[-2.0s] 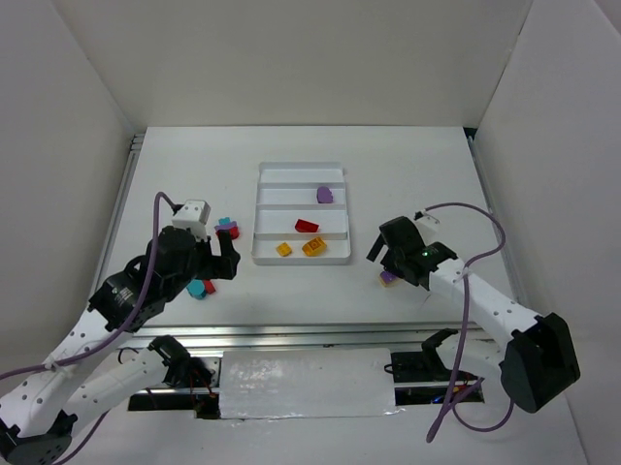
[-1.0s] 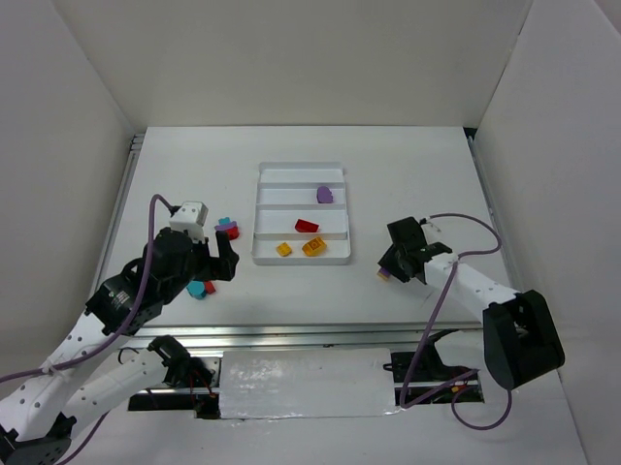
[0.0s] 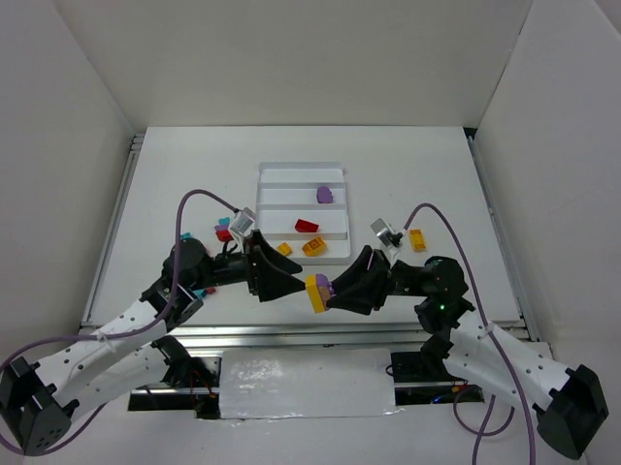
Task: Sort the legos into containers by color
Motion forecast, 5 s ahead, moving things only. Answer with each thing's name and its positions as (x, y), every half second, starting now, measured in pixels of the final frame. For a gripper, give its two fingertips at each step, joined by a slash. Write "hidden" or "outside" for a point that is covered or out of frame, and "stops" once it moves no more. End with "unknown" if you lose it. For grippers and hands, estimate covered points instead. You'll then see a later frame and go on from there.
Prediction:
long yellow brick: (314, 294) (312, 282) (307, 278) (304, 281) (305, 285) (304, 284) (284, 237) hidden (267, 250) stops
purple brick with tan face: (324, 290) (323, 280) (317, 276) (314, 280) (315, 285) (321, 283) (344, 263) (352, 261) (350, 256) (334, 220) (311, 192)
robot's left gripper: (301, 268)/(305, 284) (304, 268)/(306, 287) (297, 265)/(301, 288) (307, 271)/(309, 287) (309, 278)/(310, 288) (311, 280)/(311, 290) (280, 230)/(290, 234) (258, 232)/(270, 229) (251, 234)/(277, 226) (233, 226)/(264, 218) (204, 240)/(239, 238)
robot's right gripper: (325, 299)/(322, 288) (320, 291)/(318, 281) (316, 283)/(316, 274) (311, 292)/(309, 283) (313, 296)/(311, 271) (312, 285)/(311, 274) (344, 257)/(348, 249) (348, 255)/(354, 250) (348, 256)/(354, 251) (329, 204)/(339, 207) (309, 181)/(318, 185)

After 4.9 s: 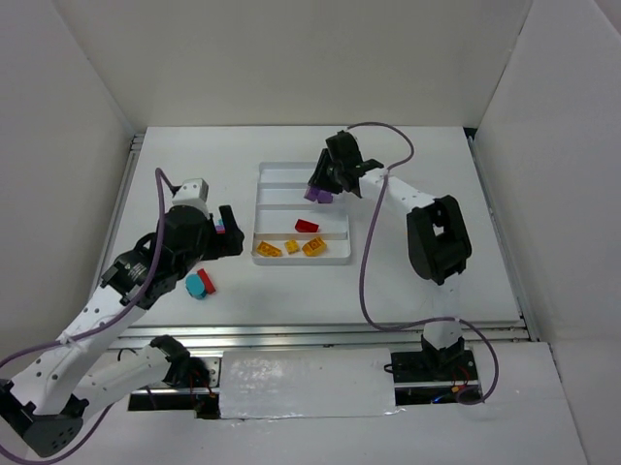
purple brick with tan face: (312, 192) (301, 193) stops
yellow rectangular brick: hidden hidden (417, 239) (417, 239) (384, 236) (339, 231) (330, 237) (339, 245) stops
robot's left gripper: (207, 237)/(241, 234) (201, 249)/(236, 249) stops
robot's right gripper: (310, 183)/(320, 187) (304, 175)/(325, 182) (386, 203)/(415, 213) (398, 230)/(427, 240) (405, 235)/(415, 239) (332, 222)/(344, 223) (323, 232)/(334, 232) (322, 233)/(346, 233) (406, 256)/(429, 271) (414, 263)/(431, 275) (411, 267)/(425, 276)

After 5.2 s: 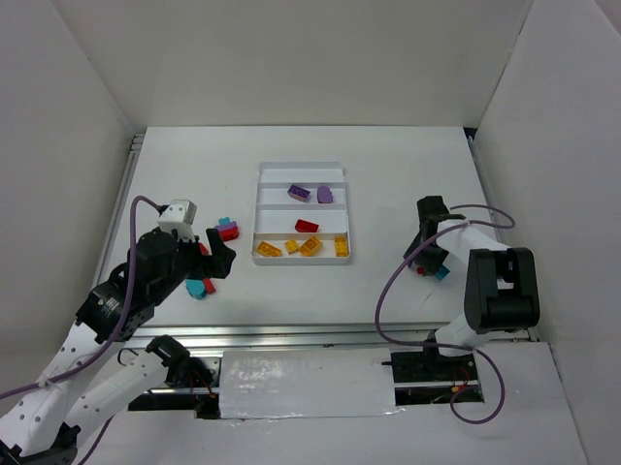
tiny red brick: (421, 271) (418, 268) hidden hidden (330, 225) hidden (330, 225) stops
purple scalloped brick: (226, 227) (226, 227) (226, 227) (226, 227) (226, 227) hidden (226, 227) (226, 227) hidden (283, 202) (311, 244)
small teal square brick: (224, 222) (224, 222) (224, 222) (224, 222) (224, 222) hidden hidden hidden hidden (276, 197) (311, 239)
robot's left gripper: (200, 249)/(234, 251) (201, 249)/(235, 252) (198, 248)/(232, 249) (194, 247)/(229, 248) (190, 250)/(225, 244) (202, 235)/(233, 225) (211, 229)/(240, 220) (211, 232)/(240, 224) (218, 238)/(240, 232) (253, 206)/(278, 208) (304, 249)/(317, 272)
robot's right gripper: (411, 266)/(425, 274) (416, 268)/(421, 271) (360, 217)/(367, 219) (326, 213)/(338, 216) (322, 221)/(341, 225) (321, 252)/(347, 252) (327, 258)/(353, 257) (325, 261)/(350, 259) (324, 264)/(349, 261) (332, 243)/(358, 245) (339, 217)/(364, 222)

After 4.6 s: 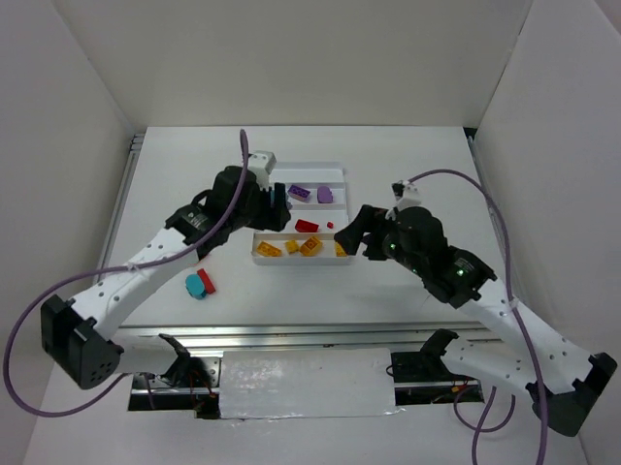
red curved brick: hidden (321, 270) (322, 272) (316, 257) (309, 242) (304, 231) hidden (282, 220) stops
purple scalloped brick: (283, 202) (315, 251) (333, 273) (349, 265) (366, 257) (378, 253) (374, 262) (370, 267) (362, 266) (349, 265) (349, 284)
small teal square brick: (276, 197) (317, 246) hidden hidden hidden hidden hidden hidden hidden hidden (357, 278)
robot's left gripper: (264, 210)/(289, 215) (309, 252)/(320, 276) (323, 262)/(331, 289) (322, 262)/(331, 290) (316, 260)/(326, 287) (287, 212)/(310, 223) (274, 209)/(297, 209) (268, 216)/(295, 216) (265, 205)/(296, 206) (308, 242)/(317, 269) (329, 259)/(328, 286)
robot's right gripper: (336, 234)/(362, 237) (332, 225)/(356, 228) (321, 270)/(337, 269) (322, 271)/(332, 271) (348, 254)/(357, 254) (372, 249)/(382, 250) (365, 263)/(375, 264) (364, 265)/(374, 265) (360, 260)/(370, 261) (342, 265)/(347, 261) (343, 286)/(344, 276)

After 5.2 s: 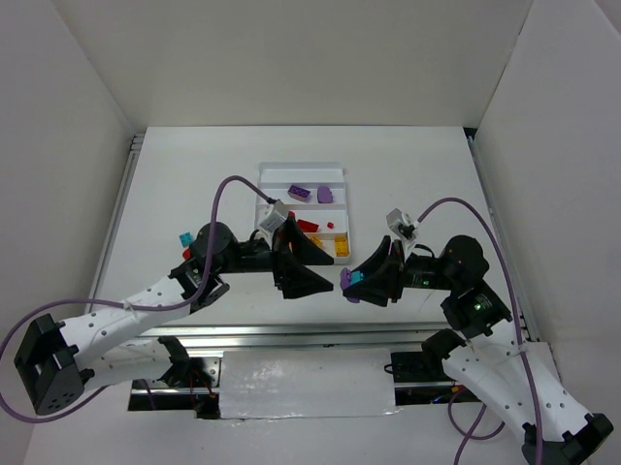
purple scalloped brick: (348, 286) (347, 286) (346, 283) (344, 280) (340, 280) (339, 281) (335, 285) (333, 283) (298, 211) (269, 186) (272, 176)
small teal square brick: (356, 279) (355, 280) (354, 278) (352, 275) (348, 274) (348, 278) (345, 281) (355, 264) (374, 236) (378, 236) (369, 241)
robot's left gripper: (333, 261)/(333, 285) (339, 264)/(339, 283) (335, 260)/(337, 282) (333, 260)/(334, 285) (338, 268)/(338, 279) (338, 269)/(338, 281) (334, 273)/(333, 286) (331, 268)/(331, 281) (292, 202)/(302, 206) (250, 186)/(260, 182) (261, 169)/(272, 165)
robot's right gripper: (342, 289)/(342, 278) (340, 292)/(339, 280) (339, 288)/(339, 277) (337, 283)/(338, 272) (334, 284)/(333, 273) (335, 297)/(333, 274) (340, 291)/(340, 279) (343, 279)/(345, 267) (369, 230)/(376, 230) (371, 237)/(378, 237) (362, 242)/(369, 242)

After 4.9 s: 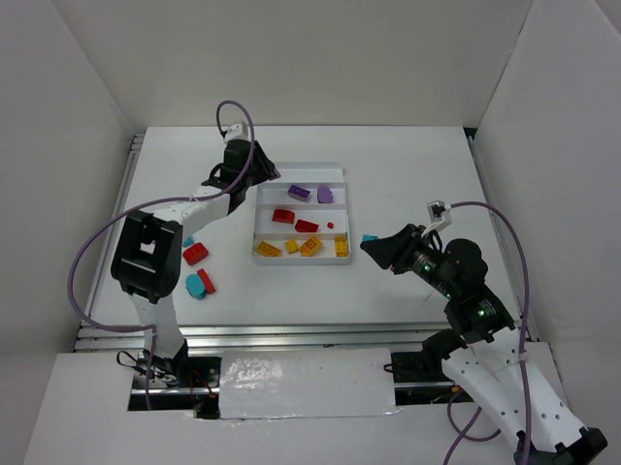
purple scalloped brick: (272, 173) (275, 189) stops
small teal square brick: (370, 241) (367, 240) (358, 223) (343, 194) (330, 169) (331, 174) stops
long red brick: (206, 281) (206, 281) (206, 281) (206, 281) (206, 281) (206, 281) (206, 281) (206, 281) (209, 279) (230, 261) (256, 255)
robot's left gripper: (261, 168)/(271, 164) (261, 177)/(276, 171) (255, 186)/(276, 177) (229, 217)/(259, 209) (171, 247)/(207, 239) (170, 248)/(206, 239) (187, 279)/(217, 263) (189, 293)/(215, 274) (196, 291)/(215, 278) (215, 275)/(234, 264) (263, 258)/(281, 268)
robot's right gripper: (362, 242)/(369, 242) (360, 241)/(367, 242) (355, 238)/(363, 239) (329, 171)/(339, 175) (325, 169)/(335, 171) (323, 171)/(342, 175) (301, 210)/(330, 207) (312, 232)/(339, 231) (312, 238)/(339, 236) (308, 238)/(333, 239) (283, 259)/(305, 261)

